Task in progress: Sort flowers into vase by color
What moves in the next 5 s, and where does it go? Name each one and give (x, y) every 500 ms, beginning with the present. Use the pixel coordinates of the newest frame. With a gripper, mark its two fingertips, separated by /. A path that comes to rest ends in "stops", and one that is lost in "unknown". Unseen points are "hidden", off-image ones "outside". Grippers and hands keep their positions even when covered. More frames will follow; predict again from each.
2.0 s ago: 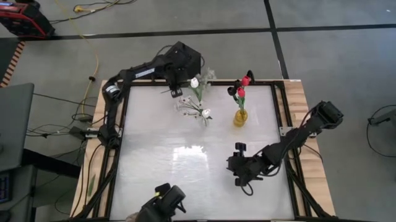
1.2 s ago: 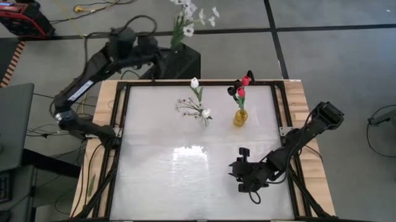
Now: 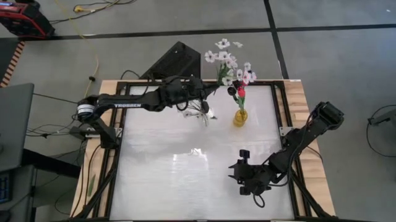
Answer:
white blossom flower bunch: (228, 70) (228, 68) (224, 74) (221, 76) (210, 53) (196, 23) (204, 41) (211, 62) (214, 74) (212, 75) (214, 81)
robot's left gripper: (219, 85)/(219, 85) (217, 82)/(217, 82) (215, 89)/(215, 89) (213, 93)/(213, 93) (210, 83)/(210, 83) (200, 51)/(200, 51) (206, 68)/(206, 68) (210, 87)/(210, 87) (211, 97)/(211, 97) (209, 99)/(209, 99) (209, 103)/(207, 104)

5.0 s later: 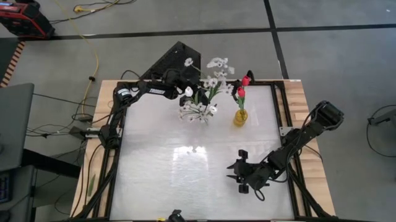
white blossom flower bunch: (214, 81) (215, 80) (208, 79) (209, 77) (208, 78) (207, 79) (206, 82) (204, 86) (211, 82) (209, 89) (207, 94)
robot's left gripper: (209, 103)/(207, 104) (209, 101)/(206, 103) (208, 102)/(207, 102) (208, 100)/(208, 100) (208, 103)/(207, 104) (209, 99)/(206, 101) (209, 102)/(206, 104) (207, 100)/(204, 102) (213, 94)/(211, 97) (212, 99)/(207, 104) (208, 97)/(203, 102)

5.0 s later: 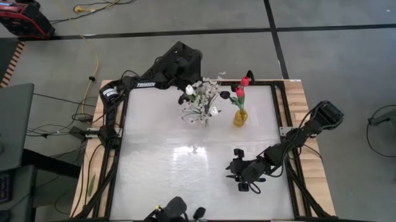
robot's left gripper: (208, 97)/(203, 102) (190, 94)/(189, 101) (152, 93)/(156, 100) (177, 121)/(178, 129) (172, 125)/(172, 133) (162, 124)/(163, 132) (160, 127)/(161, 135) (158, 125)/(159, 133) (158, 125)/(159, 133) (158, 128)/(159, 136) (158, 128)/(159, 136)
robot's right gripper: (226, 177)/(226, 169) (225, 174)/(224, 167) (234, 157)/(234, 150) (232, 148)/(231, 145) (231, 133)/(231, 133) (239, 131)/(239, 131) (242, 132)/(242, 132) (246, 125)/(246, 125) stops

